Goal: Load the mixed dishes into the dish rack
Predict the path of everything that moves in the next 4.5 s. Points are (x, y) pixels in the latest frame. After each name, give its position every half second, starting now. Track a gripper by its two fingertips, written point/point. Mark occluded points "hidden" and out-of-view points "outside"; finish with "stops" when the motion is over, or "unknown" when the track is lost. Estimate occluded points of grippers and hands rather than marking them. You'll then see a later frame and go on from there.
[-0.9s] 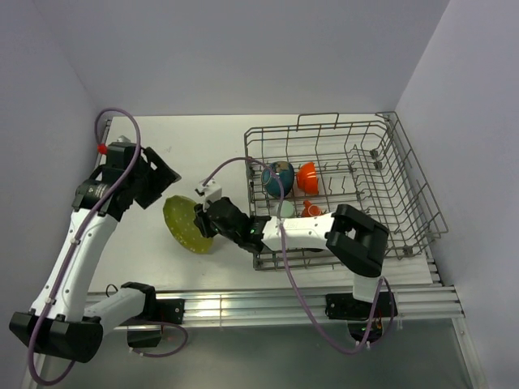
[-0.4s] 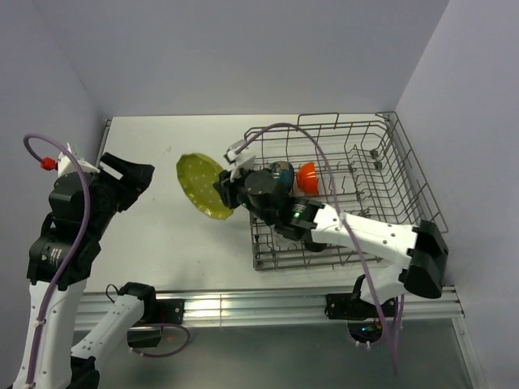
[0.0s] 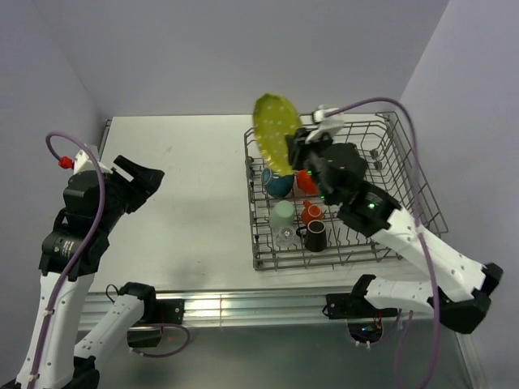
green polka-dot plate: (277, 135) (342, 143) (346, 159) (347, 158) (341, 159) (338, 161) (338, 165) (337, 168) stops
robot's left gripper: (145, 186)/(161, 171) (153, 185)/(168, 171) (158, 188)/(173, 175) (158, 189)/(174, 177) (162, 192)/(177, 180) (162, 191)/(179, 180) (164, 191)/(180, 180) stops
robot's right gripper: (287, 135)/(295, 133) (351, 143)/(360, 143) (354, 159)/(363, 159) (350, 151)/(358, 151) (345, 156)/(352, 156) (341, 156)/(348, 156) (340, 161)/(347, 160) (338, 166)/(345, 165) (334, 165)/(350, 164) (330, 162)/(359, 162)

